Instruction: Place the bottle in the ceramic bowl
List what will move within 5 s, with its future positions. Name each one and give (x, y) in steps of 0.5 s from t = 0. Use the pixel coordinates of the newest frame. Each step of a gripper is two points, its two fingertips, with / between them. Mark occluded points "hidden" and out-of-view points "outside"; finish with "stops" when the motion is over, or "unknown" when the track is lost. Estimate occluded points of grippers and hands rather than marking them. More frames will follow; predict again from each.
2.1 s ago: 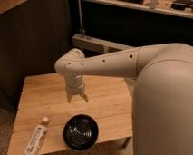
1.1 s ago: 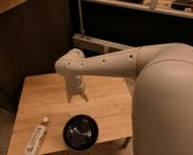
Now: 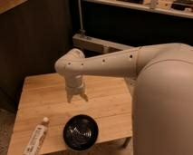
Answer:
robot's right gripper: (67, 101)/(86, 99) (67, 101)/(86, 99) (68, 101)/(86, 99) (67, 101)/(86, 99) (70, 93)/(88, 93) (66, 92)/(84, 94) (62, 92)/(80, 95) (62, 92)/(80, 95) (59, 93)/(76, 94) (56, 94)/(72, 95) (44, 104)/(63, 106)

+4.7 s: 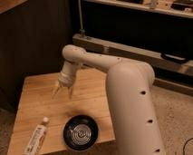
robot's right gripper: (51, 98)/(68, 99) (42, 108)/(61, 111) (39, 113)/(59, 119) (31, 116)/(52, 119) (33, 120)/(53, 122) (37, 121)/(56, 124) (35, 121)/(54, 124) (33, 122)/(52, 124) (34, 122)/(52, 124) (38, 123)/(46, 124) (41, 124)/(42, 124)

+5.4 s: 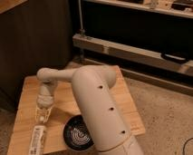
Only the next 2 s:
plastic bottle with white label: (38, 139) (52, 133) (67, 127) (77, 123) (80, 121)
robot's right gripper: (41, 122)/(42, 122) (48, 113)/(50, 113) (66, 109)/(67, 109) (84, 105)/(85, 106) (80, 105)/(89, 107)

